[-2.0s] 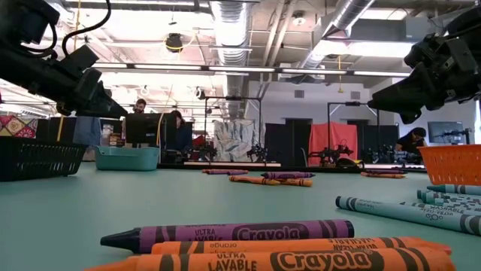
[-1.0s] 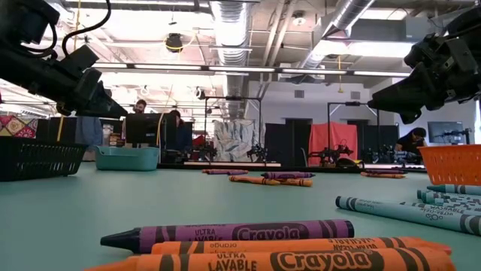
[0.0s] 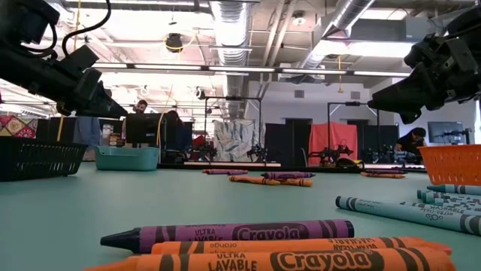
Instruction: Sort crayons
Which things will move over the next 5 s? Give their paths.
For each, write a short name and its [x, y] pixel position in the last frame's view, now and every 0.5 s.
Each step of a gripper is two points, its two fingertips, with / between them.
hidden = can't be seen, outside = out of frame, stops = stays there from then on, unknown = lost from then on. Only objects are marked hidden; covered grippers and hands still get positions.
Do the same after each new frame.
robot's right gripper: [372, 96]/[368, 103] [372, 96]/[368, 103] [372, 96]/[368, 103] [372, 96]/[368, 103] [372, 96]/[368, 103] [372, 96]/[368, 103] [372, 96]/[368, 103] [372, 96]/[368, 103] [370, 89]/[366, 97] [366, 18]/[360, 29] outside/[288, 16]

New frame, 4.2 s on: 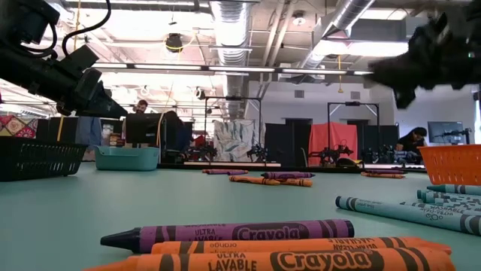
orange crayon: [255, 181] [255, 181] [255, 181] [255, 181] [255, 181] [255, 181] [257, 180] [254, 180] [243, 181] [236, 181] [236, 183]
robot's right gripper: [368, 53]/[364, 63] [348, 2]/[341, 15] [254, 25]/[253, 41] [222, 131]/[228, 135] [238, 166]/[245, 165] [241, 168]/[249, 166] [244, 187]/[252, 184] [232, 180]/[236, 179] [223, 178]/[225, 178] [215, 178]/[216, 178] [212, 180]/[213, 179]

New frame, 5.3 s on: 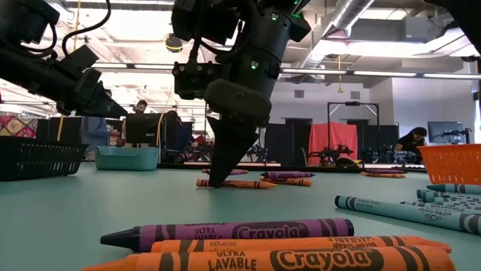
orange crayon: [235, 184] [231, 171] [228, 159] [224, 147] [240, 137] [255, 127] [284, 109] [323, 87] [361, 65] hidden hidden
robot's right gripper: [213, 182]/[214, 181] [214, 182]/[214, 182] [215, 181]/[216, 181] [205, 141]/[205, 141] [234, 128]/[234, 128] [240, 124]/[240, 124] [258, 121]/[258, 121] [302, 71]/[302, 71] [347, 60]/[347, 60] [409, 115]/[409, 115] [469, 128]/[469, 128]

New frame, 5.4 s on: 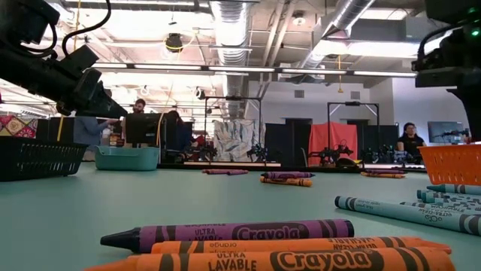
robot's right gripper: outside outside [479, 137]/outside [429, 114]/[436, 115] [375, 92]/[380, 96] [349, 61]/[352, 68] [338, 44]/[340, 54] [337, 82]/[339, 91] [307, 32]/[309, 46] [313, 29]/[314, 44] [318, 0]/[317, 18]

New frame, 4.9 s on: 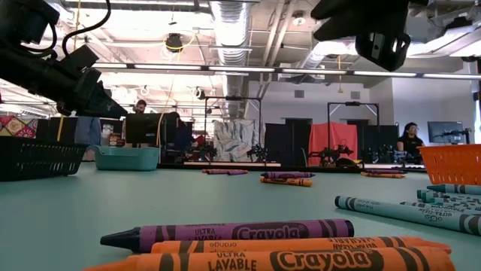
robot's right gripper: [318, 10]/[318, 26] [303, 31]/[304, 49] outside [259, 94]/[267, 103] [337, 129]/[350, 132] [344, 132]/[359, 134] [297, 118]/[317, 127] [285, 121]/[305, 129] [318, 133]/[333, 136] [357, 175]/[374, 172] [362, 202]/[379, 199]

